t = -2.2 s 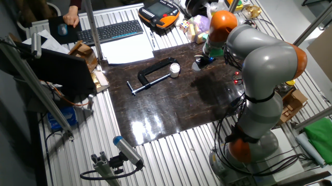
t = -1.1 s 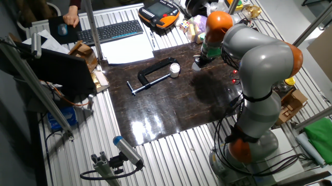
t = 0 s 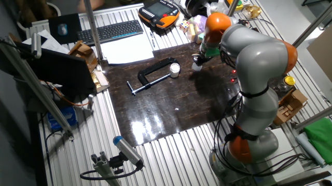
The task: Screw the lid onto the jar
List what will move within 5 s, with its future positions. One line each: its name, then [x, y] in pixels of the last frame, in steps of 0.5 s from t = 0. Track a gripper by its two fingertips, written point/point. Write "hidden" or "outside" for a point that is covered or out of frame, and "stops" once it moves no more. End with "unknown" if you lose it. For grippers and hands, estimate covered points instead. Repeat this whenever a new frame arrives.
gripper: [198, 65]/[198, 65] [197, 64]/[197, 64] [197, 63]/[197, 63] [193, 64]/[199, 63] [192, 65]/[203, 63] [192, 67]/[203, 64] stops

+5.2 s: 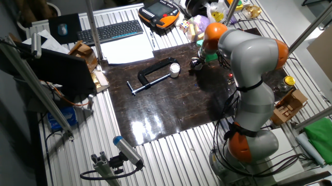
white round lid: [198, 66] [196, 63] [192, 61] [189, 61] [188, 61] [187, 62] [183, 63] [179, 63] [176, 64] stops
gripper: [191, 68]/[200, 65] [190, 65]/[199, 63] [186, 62]/[196, 60] [182, 62]/[192, 60] [181, 63]/[191, 61] [181, 63]/[191, 61] [181, 63]/[191, 61] [175, 62]/[185, 60] [169, 65]/[180, 63] stops

